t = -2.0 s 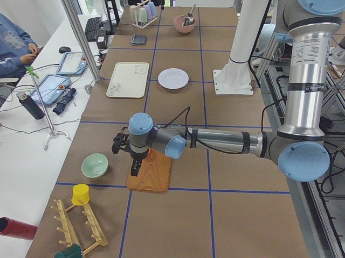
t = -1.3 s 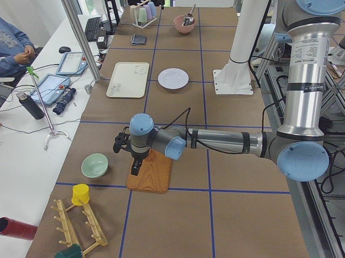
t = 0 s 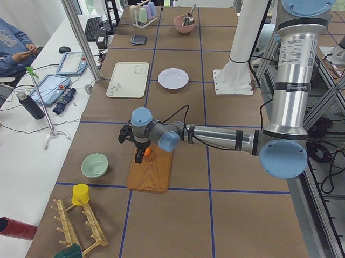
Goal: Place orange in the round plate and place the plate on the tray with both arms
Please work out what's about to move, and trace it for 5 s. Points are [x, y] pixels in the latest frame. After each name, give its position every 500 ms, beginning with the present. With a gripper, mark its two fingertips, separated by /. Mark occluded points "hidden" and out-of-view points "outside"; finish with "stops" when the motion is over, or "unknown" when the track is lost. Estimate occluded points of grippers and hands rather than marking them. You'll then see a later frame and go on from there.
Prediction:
orange: [146, 151] [146, 151] [146, 151] [146, 151] [146, 151] [146, 134] [148, 114] [157, 101] [166, 88] [174, 76] [174, 77]
robot's left gripper: [140, 161]/[146, 147] [141, 152]/[147, 139] [140, 153]/[146, 141] [141, 156]/[148, 144] [141, 155]/[148, 144] [141, 150]/[146, 140] [147, 116]/[149, 107] [167, 85]/[166, 78] [173, 76]/[172, 70] [174, 80]/[173, 74] [173, 81]/[172, 74]
robot's right gripper: [163, 12]/[160, 7] [163, 12]/[161, 8] [163, 12]/[161, 8] [163, 12]/[161, 8] [163, 13]/[161, 9] [163, 13]/[161, 9] [163, 14]/[161, 9] [163, 15]/[161, 10] [163, 16]/[161, 12] [160, 23]/[160, 19] [163, 36]/[163, 32]

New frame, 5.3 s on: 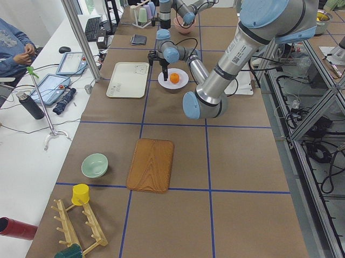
orange: [174, 78] [174, 78] [174, 78] [174, 79] [174, 79] [174, 79] [167, 78] [159, 76] hidden [125, 71] [125, 72]
white round plate: [173, 78] [173, 78] [173, 78] [173, 79] [172, 80] [172, 80] [167, 78] [161, 75] [146, 70] [132, 71] [130, 73]
robot's left gripper: [166, 81]/[164, 73] [155, 93]/[155, 82] [149, 96]/[150, 85] [148, 96]/[149, 85] [148, 97]/[148, 85] [148, 96]/[148, 84] [148, 96]/[149, 84] [148, 96]/[149, 84] [147, 95]/[147, 83] stops
robot's right gripper: [166, 46]/[166, 42] [169, 60]/[170, 56] [164, 64]/[168, 65] [167, 65]/[170, 68] [171, 68]/[174, 71] [173, 72]/[175, 73] [174, 70]/[174, 71] [166, 62]/[166, 63] [153, 59]/[153, 60] [141, 64]/[142, 64] [137, 68]/[137, 68]

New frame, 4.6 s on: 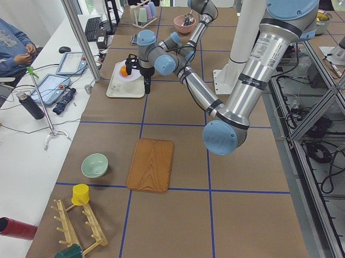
robot's left gripper: [147, 93]/[148, 81] [147, 93]/[147, 81] [147, 93]/[147, 81] [147, 94]/[147, 81] [146, 94]/[146, 82] [140, 99]/[143, 87] [131, 120]/[138, 108] [125, 144]/[133, 130] [130, 156]/[137, 139] [132, 158]/[139, 141] [131, 149]/[138, 133]
robot's right gripper: [139, 65]/[140, 65] [137, 69]/[137, 69] [139, 70]/[140, 72] [143, 62]/[150, 69] [156, 54]/[161, 60] [156, 47]/[159, 48] [151, 26]/[151, 24] [157, 10]/[155, 6] [161, 6]/[159, 2] stops

